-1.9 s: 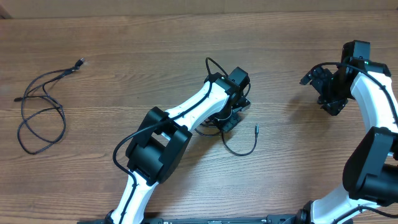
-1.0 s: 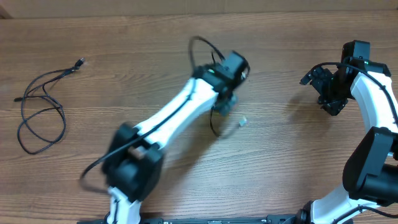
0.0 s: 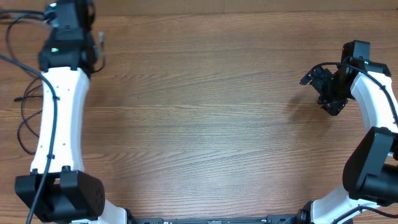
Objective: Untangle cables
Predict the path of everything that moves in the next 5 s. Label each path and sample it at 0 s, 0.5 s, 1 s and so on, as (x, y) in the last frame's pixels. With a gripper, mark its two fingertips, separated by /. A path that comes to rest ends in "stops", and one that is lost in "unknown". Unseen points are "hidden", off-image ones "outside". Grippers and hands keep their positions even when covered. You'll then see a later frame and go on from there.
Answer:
black cable with slim USB plug: (72, 53) (54, 84) (52, 100) (63, 96) (60, 92) stops
black cable with thick plug: (45, 107) (45, 107) (49, 104) (54, 100) stops
robot's left gripper: (63, 50)/(64, 50) (41, 93)/(41, 93) (47, 100)/(47, 99) (74, 97)/(74, 97) (43, 76)/(51, 68) (40, 81)/(61, 61) (95, 91)/(118, 74) (132, 93)/(159, 84) (147, 90)/(175, 84) stops

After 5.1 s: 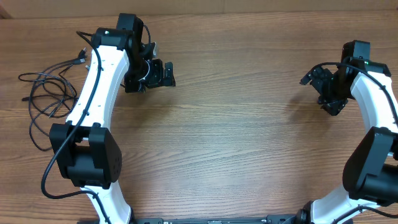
robot's right gripper: (302, 84)/(322, 106) (302, 84)/(322, 106) (305, 80)/(325, 102) (315, 68)/(336, 91) (285, 65)/(312, 81) (299, 81)/(327, 94) (317, 95)/(347, 106) (320, 98)/(356, 87) (305, 117)/(340, 103) (298, 124)/(331, 115) (281, 125)/(313, 120)

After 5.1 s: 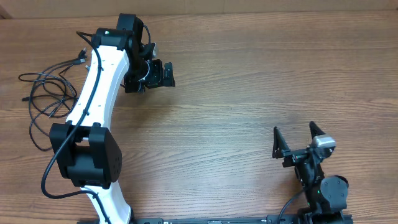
robot's left gripper: (146, 90)/(174, 85) (146, 90)/(174, 85) (146, 90)/(174, 85) (146, 90)/(174, 85) (146, 90)/(174, 85) (148, 90)/(176, 85) (157, 85)/(187, 85) (169, 67)/(201, 72) (203, 71)/(230, 84) (195, 84)/(222, 97) (171, 92)/(199, 99)

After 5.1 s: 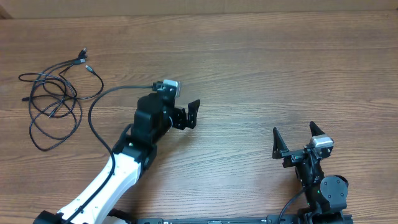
robot's left gripper: (170, 94)/(198, 101) (156, 110)/(183, 115) (141, 133)/(167, 133) (133, 142)/(159, 140) (120, 130)/(153, 134) (115, 129)/(148, 134) stops

